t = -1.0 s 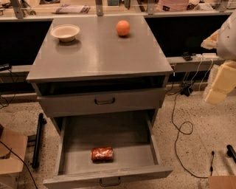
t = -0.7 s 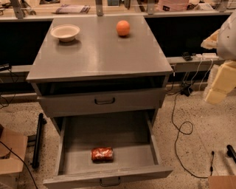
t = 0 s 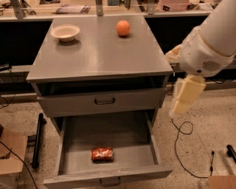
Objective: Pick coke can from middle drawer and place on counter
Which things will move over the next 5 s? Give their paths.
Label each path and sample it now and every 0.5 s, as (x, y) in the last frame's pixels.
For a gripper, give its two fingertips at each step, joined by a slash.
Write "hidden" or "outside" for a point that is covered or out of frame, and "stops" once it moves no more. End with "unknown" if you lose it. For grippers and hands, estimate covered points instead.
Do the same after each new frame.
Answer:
robot gripper: (165, 57)/(173, 116) (141, 71)/(151, 128) (131, 80)/(138, 133) (119, 93)/(123, 141) (108, 106)/(109, 149) (101, 117)/(98, 155) (100, 122)/(96, 159) (98, 128)/(93, 160) (98, 133)/(94, 162) (98, 141)/(95, 161) (99, 148)/(97, 161)

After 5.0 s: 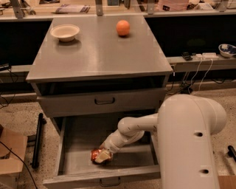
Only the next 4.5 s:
red coke can: (101, 155) (98, 149) (94, 143) (97, 130) (112, 102) (116, 86) (120, 70) (113, 60) (103, 54) (101, 53)
robot gripper: (99, 148)/(97, 161) (96, 141)/(94, 155) (92, 135)/(91, 149) (96, 120)/(94, 136) (112, 92)/(110, 109) (116, 76)/(113, 93) (119, 61)/(116, 78) (110, 50)/(110, 68) (98, 44)/(102, 61) (95, 42)/(98, 59)

